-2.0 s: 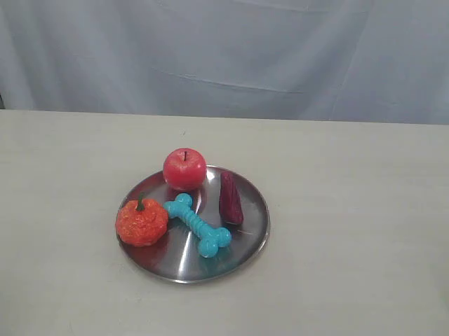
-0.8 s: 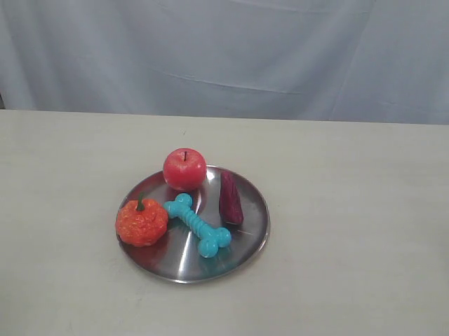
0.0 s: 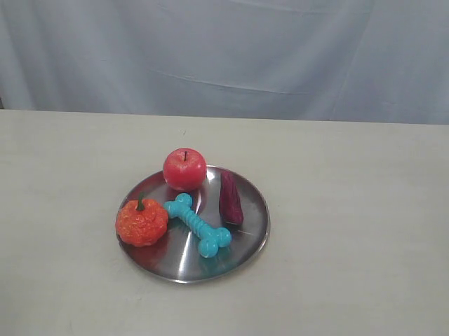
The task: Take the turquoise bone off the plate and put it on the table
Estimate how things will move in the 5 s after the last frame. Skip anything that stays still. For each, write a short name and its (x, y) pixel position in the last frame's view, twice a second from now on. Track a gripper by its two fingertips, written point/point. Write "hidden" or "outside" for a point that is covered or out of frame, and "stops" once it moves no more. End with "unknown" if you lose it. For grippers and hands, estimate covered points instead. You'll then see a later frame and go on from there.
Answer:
turquoise toy bone: (198, 225) (198, 225) (198, 225) (198, 225) (198, 225) (198, 225) (196, 226) (190, 215) (215, 192) (293, 180) (313, 191)
robot's right gripper: outside (425, 195)/(425, 195) (252, 143)/(252, 143) (197, 192)/(198, 192) (185, 219)/(214, 197) (178, 226)/(207, 204) (177, 234)/(205, 213) (185, 236)/(200, 225) (176, 174)/(194, 164) (313, 135)/(336, 131) (298, 209)/(317, 207)

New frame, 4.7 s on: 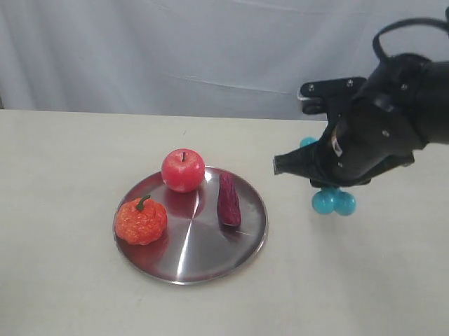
turquoise toy bone: (325, 175) (305, 201) (296, 217) (303, 218) (309, 225) stops
robot's right gripper: (314, 182)/(335, 181) (287, 215)/(306, 215) (289, 220)/(307, 218) (294, 221)/(312, 219) (284, 223)/(330, 219) (310, 158)/(358, 157) (372, 160)/(372, 160) (366, 164)/(366, 164) (439, 129)/(440, 129) outside outside

